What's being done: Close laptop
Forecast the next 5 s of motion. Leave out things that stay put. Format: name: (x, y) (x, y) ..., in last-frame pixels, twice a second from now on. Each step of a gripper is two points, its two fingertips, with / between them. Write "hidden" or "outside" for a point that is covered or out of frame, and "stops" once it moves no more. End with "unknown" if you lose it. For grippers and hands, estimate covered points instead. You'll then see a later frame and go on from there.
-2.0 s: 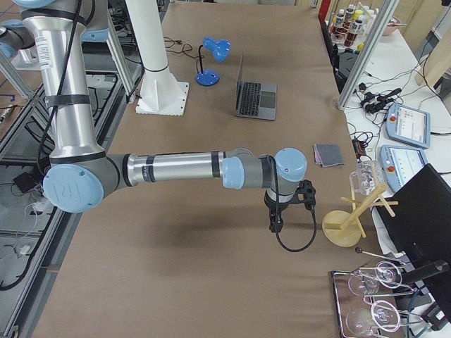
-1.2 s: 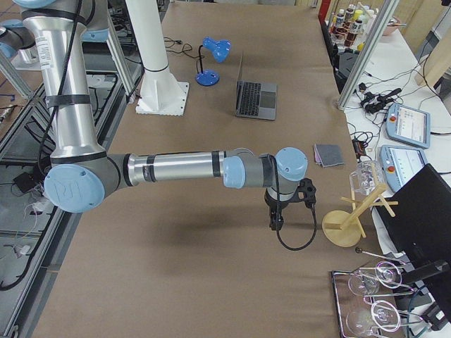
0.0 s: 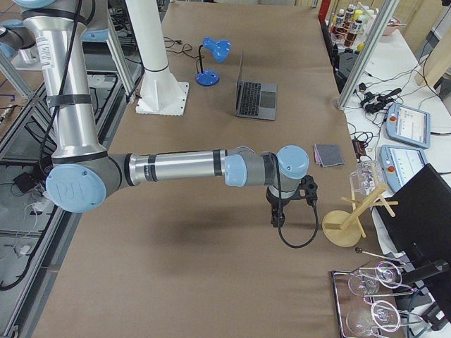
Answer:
robot's left gripper: outside outside outside outside (270, 9)/(269, 14) (263, 35)/(263, 38) (256, 40)/(256, 40) (247, 45)/(247, 45) (237, 52)/(237, 52) (231, 57)/(231, 57) (230, 59)/(230, 59)
robot's right gripper: (271, 198)/(274, 221) (270, 195)/(274, 219) (271, 193)/(274, 217) (277, 182)/(280, 205) (283, 148)/(286, 169) (264, 126)/(263, 141) (227, 109)/(227, 109) (212, 100)/(212, 100) (208, 91)/(208, 91) (210, 84)/(210, 84) (222, 82)/(222, 82)

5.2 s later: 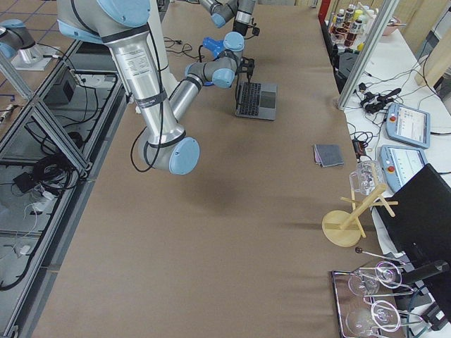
robot's left gripper: (231, 60)/(231, 60) (235, 63)/(235, 63) (247, 67)/(247, 67) (259, 70)/(259, 70) (266, 78)/(266, 78) (266, 85)/(266, 85) (269, 84)/(269, 84) (280, 65)/(281, 66) (282, 25)/(285, 28) (266, 2)/(265, 8) outside/(256, 4)
robot's right gripper: (228, 83)/(228, 83) (237, 87)/(237, 87) (246, 89)/(246, 89) (257, 94)/(257, 94) (266, 103)/(266, 103) (268, 107)/(268, 107) (271, 103)/(271, 103) (284, 101)/(283, 106) (297, 125)/(300, 143) (288, 184)/(297, 203) (264, 221)/(270, 246)

